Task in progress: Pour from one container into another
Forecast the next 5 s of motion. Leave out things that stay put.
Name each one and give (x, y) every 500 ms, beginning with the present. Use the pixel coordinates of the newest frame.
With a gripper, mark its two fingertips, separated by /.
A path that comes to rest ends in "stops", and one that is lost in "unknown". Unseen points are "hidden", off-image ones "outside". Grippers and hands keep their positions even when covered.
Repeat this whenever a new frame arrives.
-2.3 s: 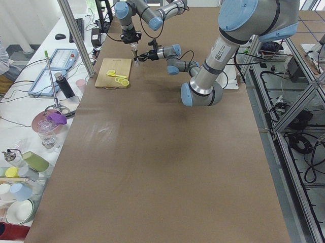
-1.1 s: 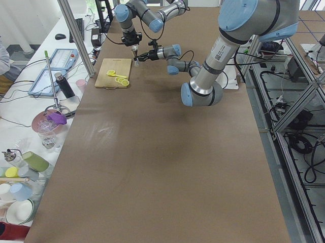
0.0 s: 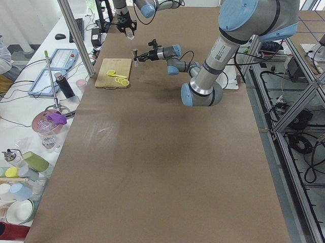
small clear glass cup: (130, 34) (129, 26) (133, 23) (140, 25) (146, 27) (151, 29) (157, 30) (158, 32) (157, 34) (156, 36) (156, 38)
steel jigger: (136, 58) (135, 58) (133, 62) (136, 80) (143, 100) (151, 119) (158, 137) (161, 146) (161, 149) (162, 151) (163, 152)
robot's left gripper: (134, 60)/(135, 59) (134, 60)/(135, 58) (130, 63)/(131, 62) (133, 81)/(134, 80) (142, 103)/(143, 101) (151, 131)/(152, 128) (159, 144)/(160, 141) (160, 149)/(161, 146) (161, 152)/(161, 149) (161, 154)/(161, 150) (162, 159)/(164, 146)
robot's right gripper: (134, 36)/(128, 37) (133, 28)/(127, 29) (136, 26)/(131, 26) (143, 28)/(138, 28) (150, 30)/(144, 30) (156, 31)/(151, 31) (161, 32)/(156, 32) (163, 34)/(158, 34) (161, 37)/(156, 37) (159, 38)/(154, 38) (159, 39)/(155, 39)

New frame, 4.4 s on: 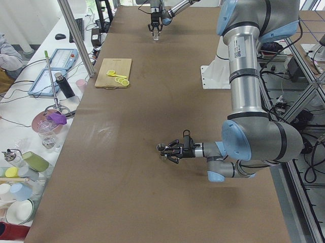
robot's left gripper: (161, 154)/(161, 150) (162, 158)/(163, 147) (163, 161)/(164, 146) (163, 160)/(164, 145) (162, 159)/(163, 144) (159, 163)/(159, 148) (159, 167)/(158, 150) (163, 166)/(164, 150) (173, 170)/(173, 153) (173, 179)/(172, 161) (155, 186)/(158, 167)
robot's right gripper: (159, 38)/(154, 38) (159, 39)/(155, 39) (160, 39)/(155, 40) (159, 40)/(155, 40) (160, 40)/(154, 40) (162, 39)/(153, 40) (161, 39)/(151, 40) (158, 38)/(149, 39) (149, 34)/(139, 33) (136, 24)/(127, 22) (130, 17)/(124, 13)

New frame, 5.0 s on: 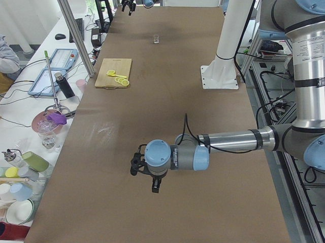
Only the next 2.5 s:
robot's left gripper: (156, 187)/(160, 168) (139, 183)/(146, 164) (142, 187)/(148, 167) (147, 194)/(153, 173) (151, 198)/(155, 177) (152, 199)/(156, 178)
robot's right gripper: (130, 17)/(124, 14) (131, 13)/(128, 8) (141, 11)/(139, 7) (151, 11)/(151, 7) (154, 10)/(155, 6) (162, 7)/(162, 3)

